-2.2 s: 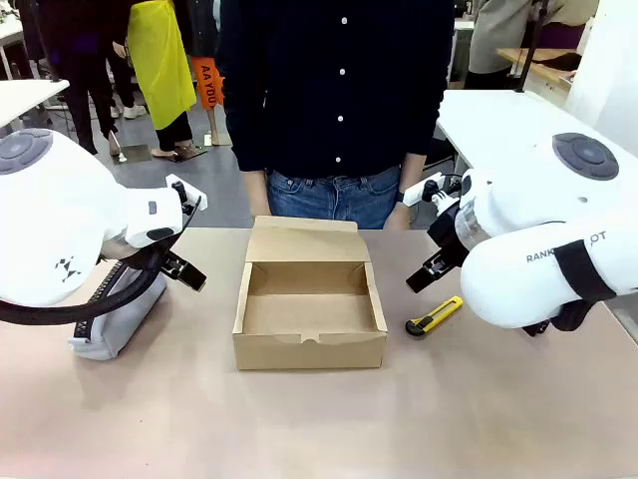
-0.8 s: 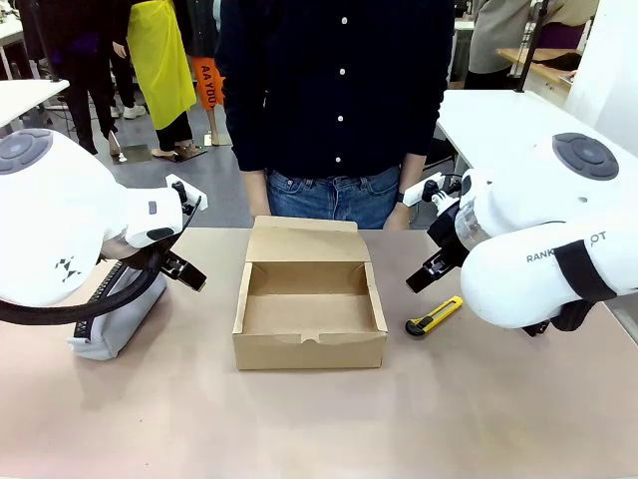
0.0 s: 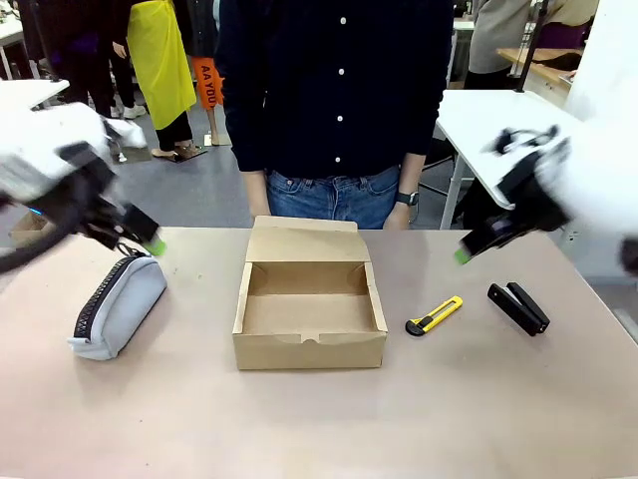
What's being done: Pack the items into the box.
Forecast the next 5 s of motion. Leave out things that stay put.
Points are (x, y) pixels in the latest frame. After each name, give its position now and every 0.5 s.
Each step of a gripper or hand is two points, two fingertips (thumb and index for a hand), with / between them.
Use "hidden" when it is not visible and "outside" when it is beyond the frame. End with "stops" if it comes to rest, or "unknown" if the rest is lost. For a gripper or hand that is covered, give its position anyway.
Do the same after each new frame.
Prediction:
hand on the right: (383, 236)/(388, 249) (378, 229)/(383, 241) (380, 211)/(378, 226) (400, 228)/(427, 256) (400, 230)/(434, 259) (398, 230)/(431, 259) (397, 230)/(427, 259) stops
robot's left gripper: (155, 247)/(114, 241) outside outside outside stops
robot's right gripper: (500, 243)/(464, 254) outside outside outside outside outside (593, 228)/(580, 209) (510, 309)/(516, 332) (474, 257)/(491, 302) (477, 271)/(496, 317) (462, 279)/(496, 323)

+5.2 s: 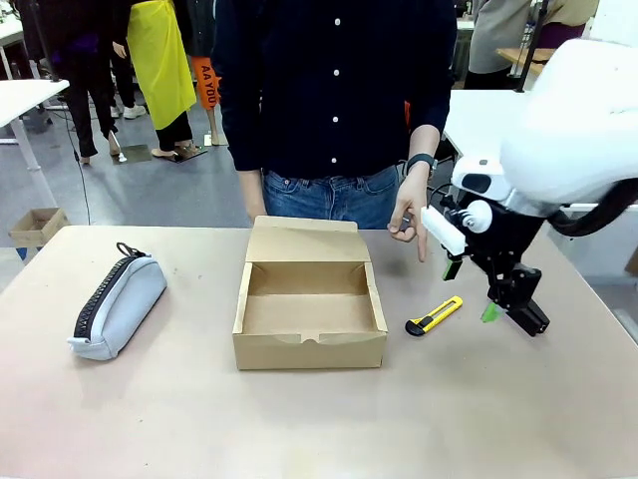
yellow utility knife: (434, 316) (434, 316) (434, 316) (434, 316) (434, 316) (434, 316) (438, 321) (453, 319) (481, 312) (517, 302) (456, 289)
hand on the left: (266, 232)/(260, 244) (266, 232)/(260, 244) (267, 232)/(261, 244) (267, 232)/(261, 244) (267, 232)/(261, 244) (267, 232)/(261, 244) (266, 232)/(260, 244) (265, 232)/(259, 244) (257, 233)/(251, 246) (246, 236)/(238, 248) (244, 237)/(236, 249)
hand on the right: (392, 232)/(423, 261) (394, 232)/(424, 261) (394, 231)/(424, 261) (393, 229)/(424, 259) (392, 228)/(423, 258) (391, 227)/(421, 257) (391, 227)/(421, 256) (389, 223)/(414, 250) (382, 227)/(400, 248) (373, 237)/(383, 252) (373, 242)/(381, 255)
robot's right gripper: (450, 281)/(487, 320) (445, 296)/(477, 333) (434, 309)/(462, 346) (430, 298)/(457, 332) (429, 301)/(457, 334) (436, 322)/(442, 329) (436, 320)/(445, 329) (441, 321)/(449, 331) (487, 303)/(495, 313) (522, 296)/(527, 308) (503, 293)/(508, 305)

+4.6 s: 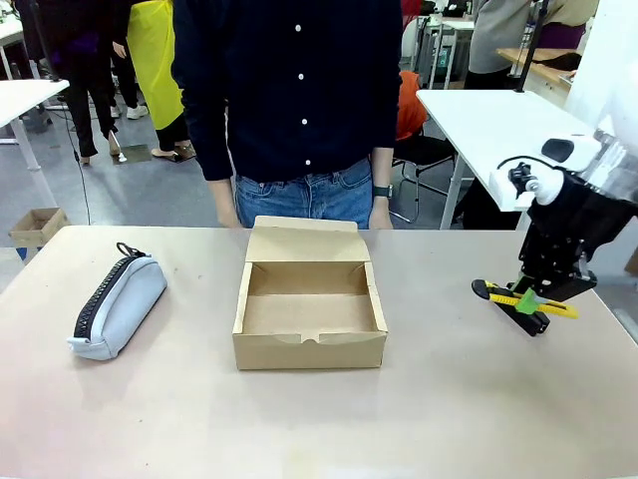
yellow utility knife: (524, 300) (439, 287) (354, 273) (314, 292) (318, 294) hidden hidden hidden hidden hidden hidden
hand on the left: (243, 237)/(235, 249) (245, 237)/(237, 249) (246, 238)/(238, 250) (263, 237)/(256, 249) (273, 233)/(267, 245) (278, 230)/(272, 242) stops
hand on the right: (371, 239)/(380, 252) (373, 243)/(382, 255) (375, 246)/(383, 258) (387, 242)/(393, 255) (395, 241)/(400, 253) stops
robot's right gripper: (518, 298)/(524, 310) (485, 283)/(490, 295) (353, 266)/(354, 276) (310, 291)/(310, 301) (315, 294)/(315, 303) (317, 291)/(318, 309) (318, 280)/(318, 311) (336, 275)/(335, 303) (486, 269)/(479, 270) (609, 289)/(615, 257) (632, 285)/outside

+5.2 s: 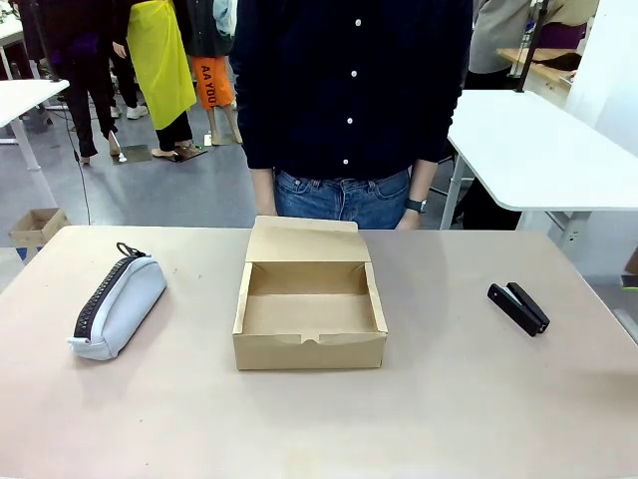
hand on the left: (277, 230)/(271, 242) (293, 215)/(286, 226) (207, 165)/(170, 162) (216, 191)/(163, 205) (219, 193)/(167, 206) (223, 195)/(172, 209) (223, 197)/(174, 211) (224, 199)/(176, 214) stops
robot's left gripper: outside outside outside outside outside outside (61, 238)/(27, 238) (101, 278)/(62, 268) (123, 288)/(81, 282) (125, 287)/(83, 281) (136, 299)/(94, 291)

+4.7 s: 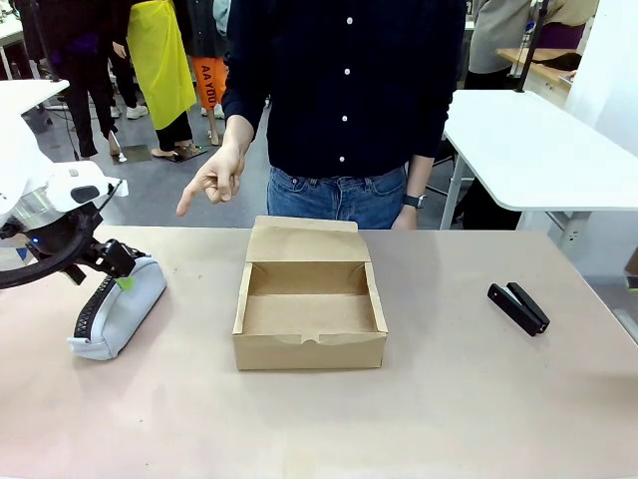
gray zippered pencil case: (119, 305) (119, 305) (118, 305) (114, 306) (108, 307) (56, 270) (43, 261) (84, 236) (199, 222) (290, 237) (300, 266)
hand on the left: (226, 200)/(179, 216) (228, 201)/(182, 216) (228, 203)/(183, 219) (226, 202)/(181, 218) (222, 201)/(178, 217) (250, 204)/(240, 214) (250, 223)/(244, 235) (241, 236)/(233, 248) (239, 238)/(231, 250) (246, 235)/(239, 248) (261, 231)/(255, 244)
hand on the right: (392, 234)/(397, 246) (393, 234)/(398, 246) (392, 234)/(397, 246) (389, 234)/(394, 247) (386, 234)/(391, 247) (372, 234)/(377, 247) (363, 232)/(370, 244) (360, 234)/(368, 246) (362, 236)/(370, 249) (369, 236)/(375, 249) (380, 235)/(386, 248)
robot's left gripper: (127, 287)/(84, 280) (141, 305)/(99, 298) (130, 301)/(111, 299) (126, 301)/(113, 299) (115, 303)/(112, 302) (64, 271)/(61, 270) (36, 248)/(32, 247) (67, 238)/(65, 237) (236, 203)/(235, 200) (305, 242)/(305, 239) (314, 270)/(314, 267)

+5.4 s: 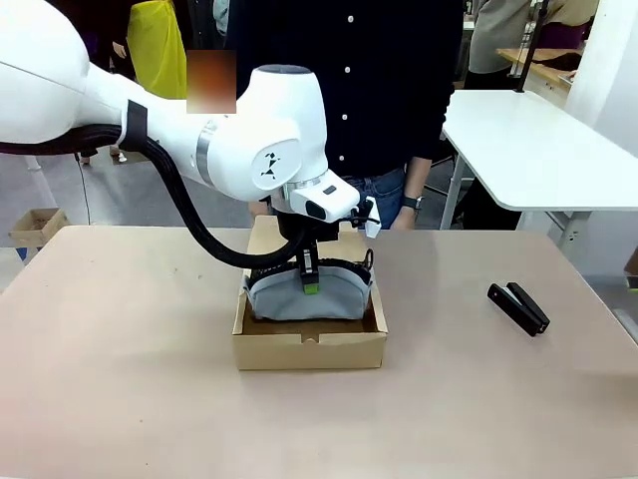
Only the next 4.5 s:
gray zippered pencil case: (308, 290) (308, 293) (307, 307) stops
hand on the right: (390, 235)/(395, 247) (390, 234)/(395, 247) (387, 233)/(392, 246) (386, 233)/(391, 245) (386, 233)/(391, 245) (386, 233)/(391, 245) (387, 233)/(392, 245) (387, 231)/(392, 243) (388, 220)/(391, 232) (427, 207)/(442, 225)
robot's left gripper: (314, 289)/(314, 287) (313, 297)/(312, 283) (312, 295)/(310, 276) (311, 286)/(306, 253) (311, 281)/(304, 250) (214, 204)/(207, 199) (46, 228)/(49, 240) (16, 247)/(21, 265) (12, 237)/(16, 254) (12, 237)/(16, 253)

